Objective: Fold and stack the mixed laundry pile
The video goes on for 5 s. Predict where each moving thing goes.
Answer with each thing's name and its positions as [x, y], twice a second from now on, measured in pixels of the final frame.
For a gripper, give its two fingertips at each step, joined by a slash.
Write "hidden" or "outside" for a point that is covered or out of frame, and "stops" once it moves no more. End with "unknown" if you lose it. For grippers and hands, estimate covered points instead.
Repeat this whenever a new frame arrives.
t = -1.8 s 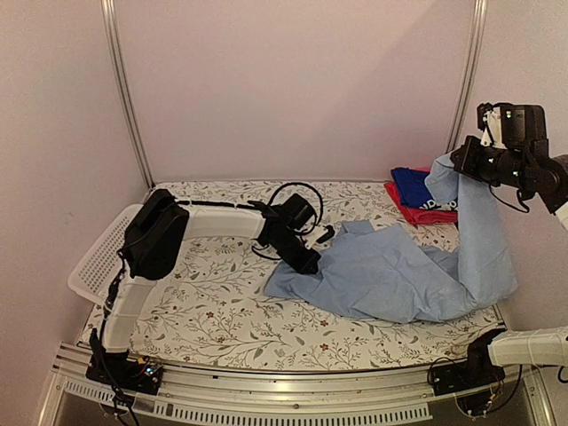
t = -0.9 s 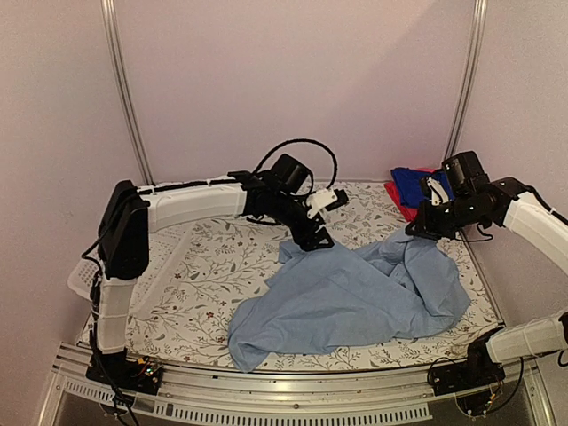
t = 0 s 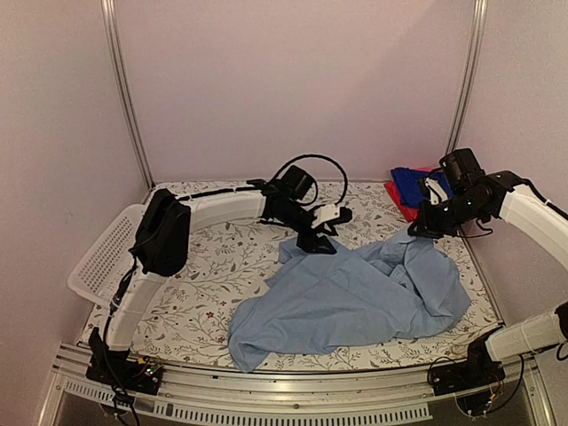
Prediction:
light blue long-sleeved shirt: [351, 297] [352, 294] [346, 189] [366, 154] [375, 180] [313, 233] [302, 251] [300, 256] [300, 256] [304, 252] [300, 241]
robot's left gripper: [334, 236]/[334, 252] [327, 250]/[327, 250] [271, 92]/[271, 92] [291, 57]/[291, 57] [268, 36]/[268, 36] [229, 134]/[229, 134] [207, 174]/[234, 166] [251, 227]/[275, 243] [284, 295]/[292, 321] [321, 299]/[322, 304] [334, 216]/[334, 216]
robot's right gripper: [409, 232]/[410, 232] [415, 214]/[416, 214] [454, 50]/[455, 50] outside outside [394, 75]/[394, 75] [368, 124]/[388, 135] [354, 207]/[367, 214] [362, 257]/[370, 262] [367, 224]/[375, 228] [389, 209]/[402, 219]

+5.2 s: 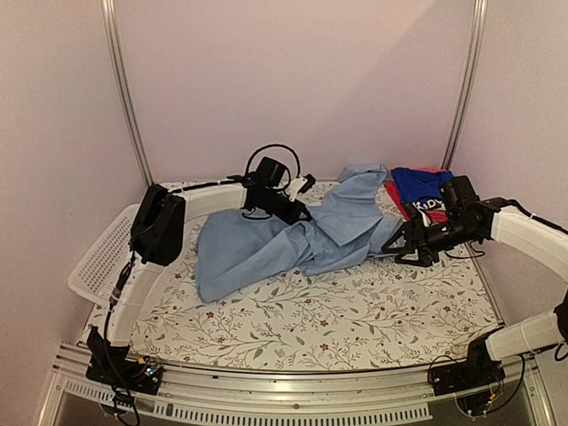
light blue long-sleeved shirt: [294, 234] [289, 233] [293, 233] [299, 242] [317, 262] [318, 273] [312, 264] [300, 240] [297, 241] [311, 250] [311, 251]
robot's left gripper: [310, 218]/[311, 219] [308, 211]/[310, 211] [308, 212]/[310, 213] [292, 197]/[312, 211] [244, 225]/[272, 233] [262, 224]/[289, 231] [235, 228]/[256, 229] [216, 208]/[241, 206] [227, 218]/[255, 226] [225, 281]/[242, 299] [220, 311]/[223, 317]
robot's right gripper: [383, 249]/[395, 260] [353, 244]/[368, 254] [349, 245]/[351, 246] [380, 213]/[380, 214] [425, 238]/[425, 238] [391, 252]/[392, 253] [375, 253]/[375, 254] [360, 224]/[361, 224] [390, 286]/[390, 286] [404, 322]/[404, 323] [412, 310]/[412, 311]

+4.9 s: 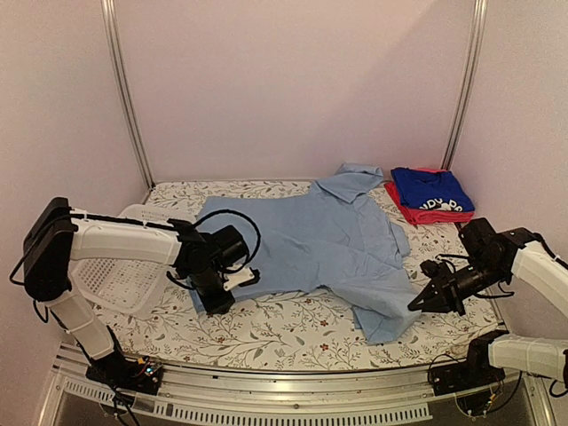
light blue long-sleeved shirt: [311, 250] [311, 254] [309, 255] [309, 255] [309, 255] [311, 256] [314, 256] [317, 256] [314, 263] stops
white plastic laundry basket: [134, 259] [134, 259] [129, 257] [123, 251] stops
robot's left gripper: [220, 303]/[226, 313] [212, 312]/[217, 331] [179, 265]/[194, 275] [204, 240]/[223, 254] [233, 271]/[244, 290] [232, 318]/[233, 322] [213, 325]/[215, 334] [226, 299]/[230, 311] [218, 329]/[218, 329] [223, 252]/[239, 273] [217, 226]/[237, 227]
robot's right gripper: [410, 308]/[411, 309] [413, 327]/[413, 327] [409, 335]/[411, 338] [398, 235]/[414, 248] [375, 220]/[385, 225] [371, 233]/[380, 237] [379, 234]/[388, 238] [381, 236]/[390, 239] [381, 236]/[390, 239] [382, 224]/[393, 231] [363, 275]/[373, 279]

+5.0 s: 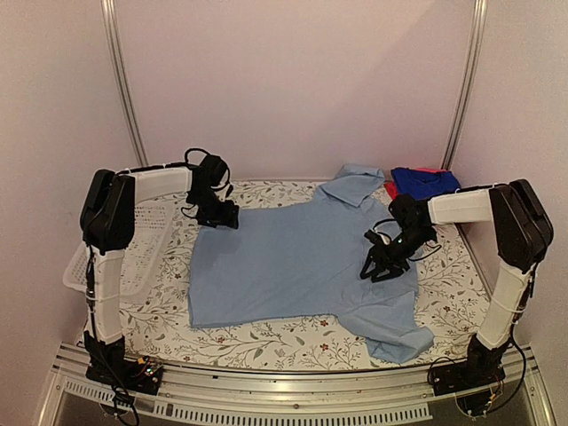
light blue long-sleeved shirt: [314, 263] [312, 265] [310, 260] [310, 260] [310, 260] [310, 260] [310, 260] [310, 260] [309, 258] [309, 254] [310, 248]
robot's left gripper: [217, 226]/[237, 227] [210, 224]/[229, 221] [196, 203]/[224, 193] [195, 282]/[221, 263] [184, 304]/[208, 284] [182, 321]/[198, 305] [191, 313]/[199, 302] [194, 312]/[196, 309] [191, 301]/[191, 301] [192, 295]/[192, 295] [193, 262]/[193, 262]
robot's right gripper: [363, 275]/[373, 279] [368, 300]/[378, 304] [375, 243]/[394, 257] [405, 309]/[420, 324] [404, 339]/[410, 344] [401, 327]/[401, 328] [401, 327]/[401, 327] [401, 326]/[401, 327] [399, 303]/[399, 303] [400, 269]/[400, 270] [400, 240]/[400, 240]

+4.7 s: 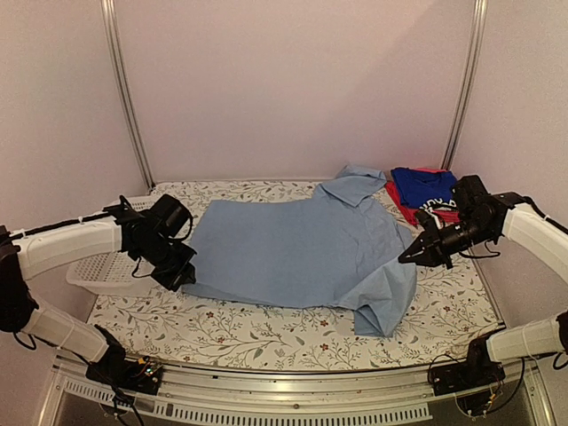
light blue long-sleeved shirt: [309, 252] [311, 245] [312, 239] [312, 239] [311, 239] [311, 239] [311, 239] [311, 239] [311, 239] [309, 236] [306, 233]
robot's left gripper: [193, 281]/[193, 281] [193, 261]/[193, 261] [199, 249]/[199, 249] [203, 247]/[203, 247] [197, 228]/[223, 207] [218, 223]/[251, 214] [355, 278]/[365, 302] [368, 297]/[375, 321] [369, 302]/[369, 303] [384, 226]/[384, 226] [326, 161]/[326, 161]
robot's right gripper: [400, 261]/[400, 261] [395, 228]/[395, 228] [383, 212]/[383, 212] [375, 215]/[376, 216] [385, 197]/[398, 214] [403, 213]/[416, 231] [413, 212]/[424, 231] [413, 214]/[423, 232] [413, 215]/[423, 233] [411, 220]/[421, 237] [397, 229]/[408, 242]

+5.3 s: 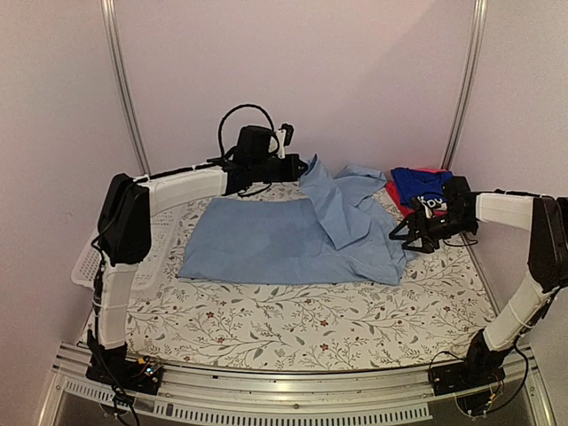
robot's left gripper: [304, 167]/[304, 167] [265, 159]/[265, 159] [246, 164]/[246, 164] [257, 168]/[257, 168] [265, 195]/[265, 195] [238, 210]/[238, 210] [218, 207]/[223, 220] [223, 152]/[248, 167] [256, 219]/[282, 231] [210, 236]/[239, 250] [200, 230]/[230, 240]
robot's right gripper: [390, 237]/[402, 247] [383, 240]/[397, 248] [384, 230]/[398, 237] [387, 251]/[396, 255] [395, 267]/[395, 267] [395, 267]/[395, 267] [390, 263]/[401, 266] [387, 219]/[399, 224] [360, 239]/[370, 243] [360, 255]/[369, 259] [361, 257]/[371, 260]

